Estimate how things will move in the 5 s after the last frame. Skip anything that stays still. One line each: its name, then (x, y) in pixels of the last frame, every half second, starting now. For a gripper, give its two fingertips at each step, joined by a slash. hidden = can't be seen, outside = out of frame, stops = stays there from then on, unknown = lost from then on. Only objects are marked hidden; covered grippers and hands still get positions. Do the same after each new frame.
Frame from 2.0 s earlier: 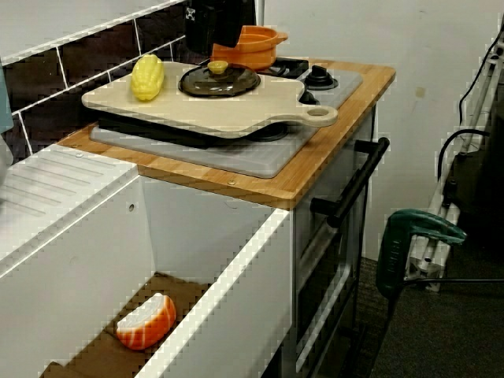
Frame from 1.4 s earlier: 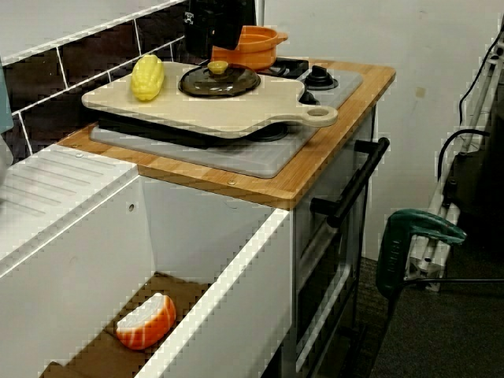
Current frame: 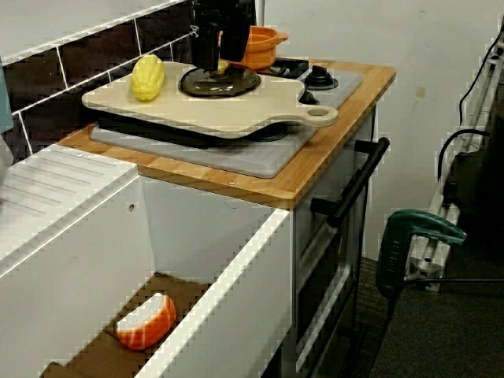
dark glass lid with yellow knob: (219, 80) (219, 80) (219, 78) (218, 73) (218, 69) (218, 59) (220, 29) (226, 17) (234, 18) (243, 18) (246, 19)
black robot gripper: (206, 71)/(232, 61) (206, 73)/(232, 64) (207, 73)/(232, 65) (208, 69)/(231, 61) (210, 64)/(229, 57) (212, 55)/(229, 48) (215, 26)/(232, 20) (222, 14)/(238, 9) (231, 13)/(247, 8) (240, 13)/(255, 8) (243, 14)/(258, 9)

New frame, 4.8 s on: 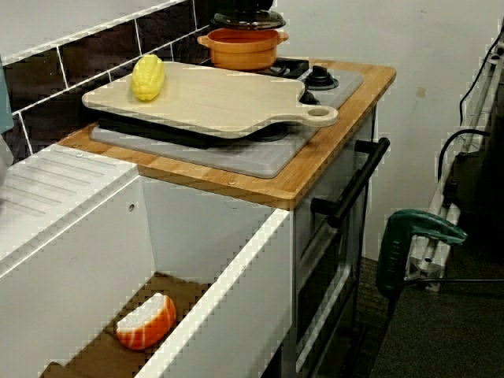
dark glass lid with yellow knob: (248, 18) (243, 21) (239, 25) (237, 27) stops
black robot gripper: (245, 13)/(261, 8) (239, 16)/(255, 11) (233, 19)/(249, 14) (228, 20)/(248, 15) (224, 20)/(249, 14) (220, 20)/(250, 13) (218, 19)/(250, 12) (218, 16)/(249, 9) (220, 20)/(249, 13) (221, 24)/(250, 17) (222, 27)/(250, 19)

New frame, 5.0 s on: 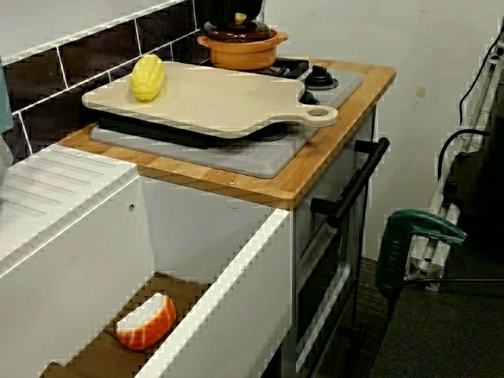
dark glass lid with yellow knob: (237, 29) (237, 29) (237, 24) (238, 12) (241, 13) (243, 23) (237, 54) (230, 85) (229, 91) stops
black robot gripper: (222, 27)/(250, 19) (226, 28)/(247, 21) (229, 23)/(246, 17) (230, 10)/(247, 4) (234, 11)/(251, 5) (235, 18)/(253, 11) (228, 32)/(246, 25) (220, 46)/(239, 38) (192, 44)/(219, 36) (160, 39)/(195, 30) (134, 39)/(176, 31)

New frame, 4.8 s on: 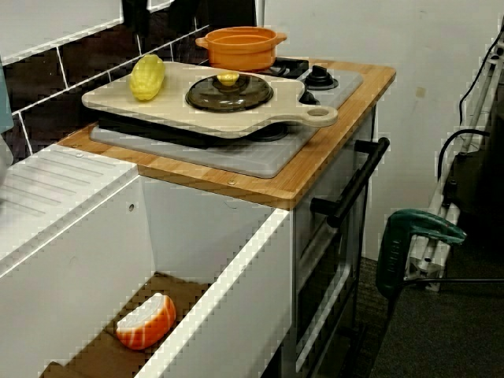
yellow toy corn: (147, 77) (147, 77) (147, 77) (147, 77) (148, 77) (148, 78) (149, 78) (152, 77) (156, 74) (171, 52) (195, 26)
black robot gripper: (140, 35)/(180, 27) (126, 45)/(170, 38) (112, 54)/(161, 50) (114, 63)/(161, 58) (117, 69)/(163, 65) (122, 73)/(168, 69) (127, 77)/(172, 72) (134, 79)/(171, 74) (140, 76)/(172, 72) (153, 53)/(186, 48) (177, 26)/(211, 22)

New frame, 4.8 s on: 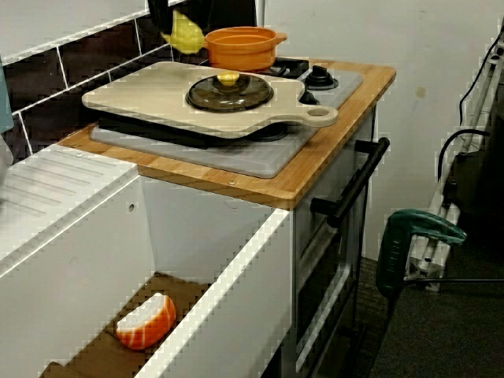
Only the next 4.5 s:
yellow toy corn: (183, 33) (213, 16) (233, 6) (237, 6) (240, 6) (242, 16) (244, 25) (245, 34) stops
black robot gripper: (164, 34)/(198, 29) (197, 15)/(229, 11) (219, 4)/(249, 1) (223, 3)/(252, 0) (227, 3)/(256, 0) (225, 8)/(257, 4) (224, 12)/(258, 8) (222, 17)/(259, 13) (218, 24)/(256, 20) (214, 30)/(252, 27)

